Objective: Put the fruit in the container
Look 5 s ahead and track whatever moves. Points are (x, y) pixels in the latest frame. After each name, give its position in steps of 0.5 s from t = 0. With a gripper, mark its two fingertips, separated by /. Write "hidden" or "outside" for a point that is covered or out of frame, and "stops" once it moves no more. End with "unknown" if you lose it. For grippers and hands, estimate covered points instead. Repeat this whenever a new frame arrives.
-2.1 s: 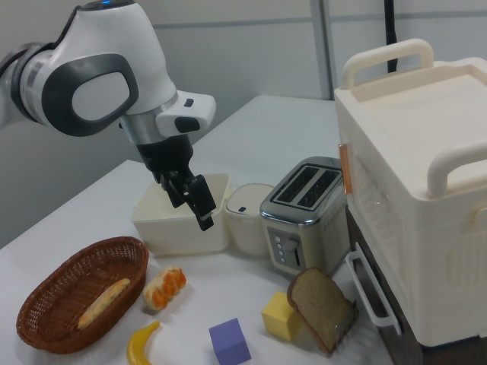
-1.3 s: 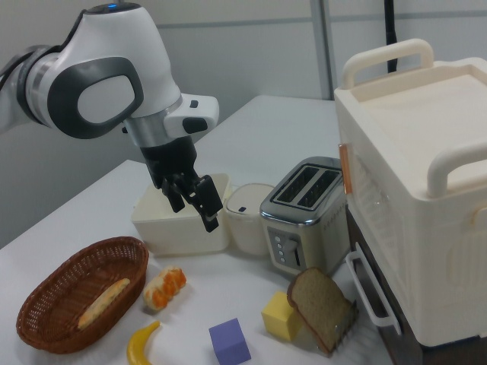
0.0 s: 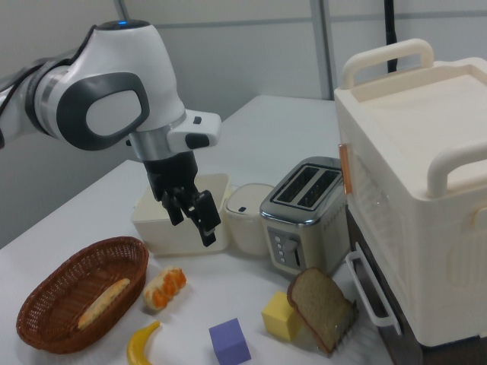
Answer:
gripper: (210, 242)/(181, 223) (169, 280)/(160, 253) (128, 306)/(143, 280) (128, 325)/(149, 296) (122, 341)/(143, 306) (126, 356)/(148, 319) (125, 363)/(156, 331) outside/(152, 343) outside/(159, 347) outside/(162, 352) outside/(158, 360)

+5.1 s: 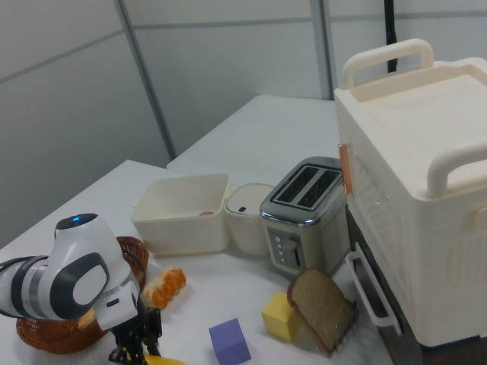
yellow banana: (147, 363) (156, 320) (165, 278) (173, 240) (177, 224) (180, 207) (183, 195) hidden hidden hidden hidden
gripper: outside/(157, 360) (154, 360)/(162, 348) (191, 297)/(194, 284) (186, 242)/(184, 232) (195, 217)/(192, 208) (190, 206)/(186, 197) (196, 199)/(192, 191) (197, 202)/(192, 194) (202, 204)/(189, 182) (202, 197)/(189, 177) (171, 207)/(151, 192)

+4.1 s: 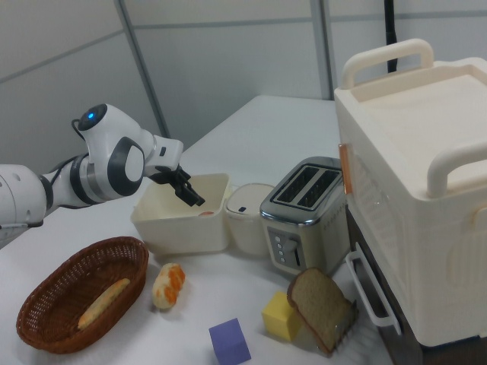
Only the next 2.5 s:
gripper: (202, 202)/(189, 179) (194, 200)/(180, 183) (171, 214)/(152, 198) (184, 240)/(165, 220) (182, 242)/(163, 223) (184, 242)/(163, 224)

